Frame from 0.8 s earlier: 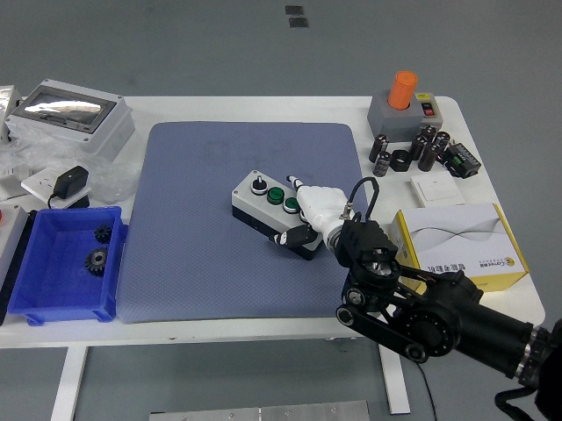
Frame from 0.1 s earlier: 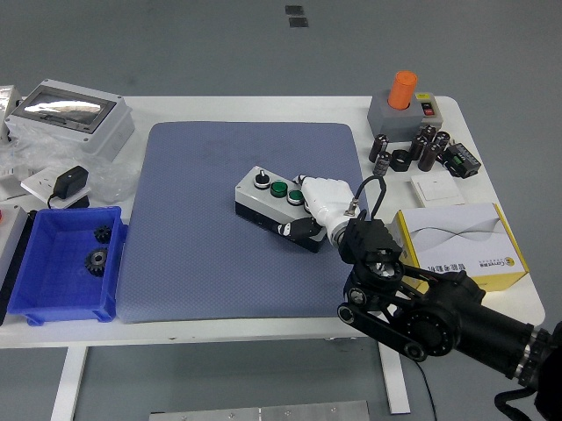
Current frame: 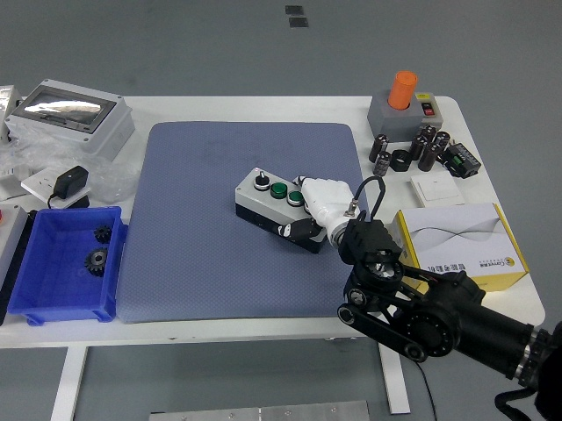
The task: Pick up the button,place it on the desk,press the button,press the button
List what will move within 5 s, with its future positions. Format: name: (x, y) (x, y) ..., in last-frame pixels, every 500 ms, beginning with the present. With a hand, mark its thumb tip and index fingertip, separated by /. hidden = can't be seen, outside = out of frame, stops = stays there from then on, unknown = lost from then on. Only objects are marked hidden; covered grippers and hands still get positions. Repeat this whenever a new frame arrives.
grey push-button control box: (280, 210) (269, 185) (224, 215) (234, 231) (243, 244) (249, 242) (251, 239) (256, 240) stops
white and black robot hand: (274, 229)/(289, 180) (264, 206)/(284, 155) (227, 244)/(227, 181) (237, 257)/(234, 198) (246, 267)/(240, 212) (252, 265)/(243, 211) (256, 260)/(242, 209) (263, 261)/(248, 205) (267, 261)/(254, 204) (273, 261)/(262, 203) (281, 246)/(269, 183)

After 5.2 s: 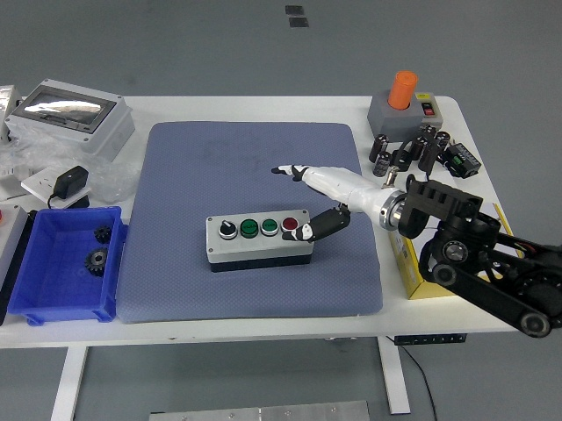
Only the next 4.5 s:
white and black robot hand: (284, 236)/(272, 170) (292, 245)/(278, 177) (286, 238)/(287, 215) (293, 218)/(289, 207) (298, 185)/(290, 174) (328, 149)/(327, 130) (406, 146)/(439, 102) (436, 148)/(469, 103) (444, 157)/(472, 111) (454, 152)/(476, 116)

